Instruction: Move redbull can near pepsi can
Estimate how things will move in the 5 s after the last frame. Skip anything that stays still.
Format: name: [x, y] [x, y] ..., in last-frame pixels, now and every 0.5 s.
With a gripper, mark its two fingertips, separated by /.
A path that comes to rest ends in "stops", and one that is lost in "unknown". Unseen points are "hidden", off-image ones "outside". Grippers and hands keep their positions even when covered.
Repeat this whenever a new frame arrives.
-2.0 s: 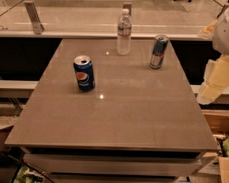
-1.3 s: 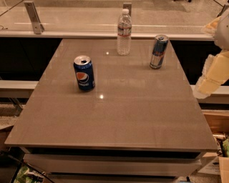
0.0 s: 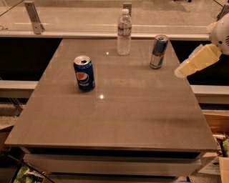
white robot gripper with yellow fingers: [178, 74]/[208, 28] [173, 69]/[206, 28] [171, 67]/[205, 29] [169, 67]/[202, 31] [164, 66]/[198, 36] [160, 65]/[192, 39] [155, 64]/[186, 42] [151, 60]/[181, 41] [149, 57]/[175, 39] [149, 54]/[168, 40] [152, 50]/[160, 44]

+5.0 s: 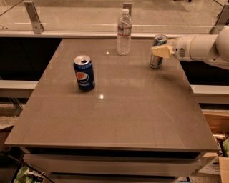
slim blue and silver Red Bull can: [158, 51] [158, 51] [157, 51] [156, 50] [153, 46] [147, 48] [141, 50] [132, 55] [123, 62] [116, 67] [109, 71]
white robot gripper with yellow fingers: [152, 50]/[160, 44] [152, 50]/[160, 44] [151, 50]/[160, 44] [149, 48]/[158, 41] [147, 45]/[155, 37] [141, 46]/[149, 38] [134, 50]/[142, 40] [125, 56]/[133, 45] [116, 64]/[125, 51] [108, 69]/[117, 56] [102, 73]/[111, 60]

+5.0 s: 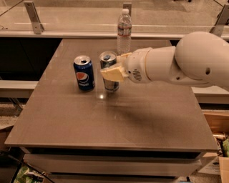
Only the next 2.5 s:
slim blue and silver Red Bull can: [109, 71] [109, 75] [109, 78] stops
white robot gripper with yellow fingers: [102, 73]/[111, 60] [102, 76]/[111, 64] [102, 78]/[111, 67] [101, 78]/[111, 67] [99, 83]/[115, 65] [96, 90]/[122, 62]

